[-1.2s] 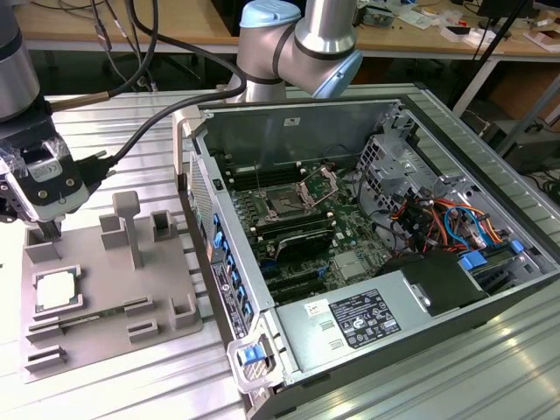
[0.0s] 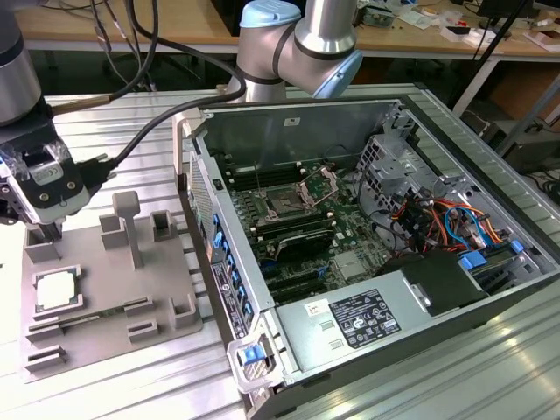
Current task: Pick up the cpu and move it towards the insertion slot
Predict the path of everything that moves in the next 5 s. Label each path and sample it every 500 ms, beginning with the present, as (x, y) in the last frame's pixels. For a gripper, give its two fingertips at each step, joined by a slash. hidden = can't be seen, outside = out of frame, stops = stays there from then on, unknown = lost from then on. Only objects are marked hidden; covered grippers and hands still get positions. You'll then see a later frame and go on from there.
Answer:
gripper: (61, 240)/(60, 240) (61, 241)/(60, 241) (62, 241)/(61, 241) (62, 242)/(61, 242) (63, 243)/(62, 243) (63, 243)/(62, 244) (63, 245)/(62, 245) (63, 247)/(62, 247) (62, 249)/(61, 249) stops

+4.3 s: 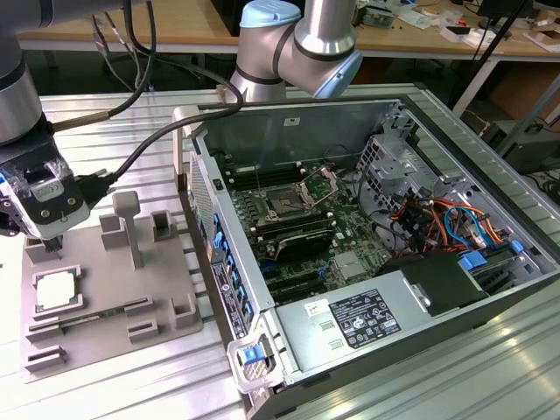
gripper: (62, 250)/(61, 250) (61, 251)/(60, 251) (60, 253)/(60, 253) (61, 253)/(60, 254) (61, 254)/(60, 254) (62, 255)/(61, 255) (62, 256)/(61, 256) (61, 264)/(60, 264) stops

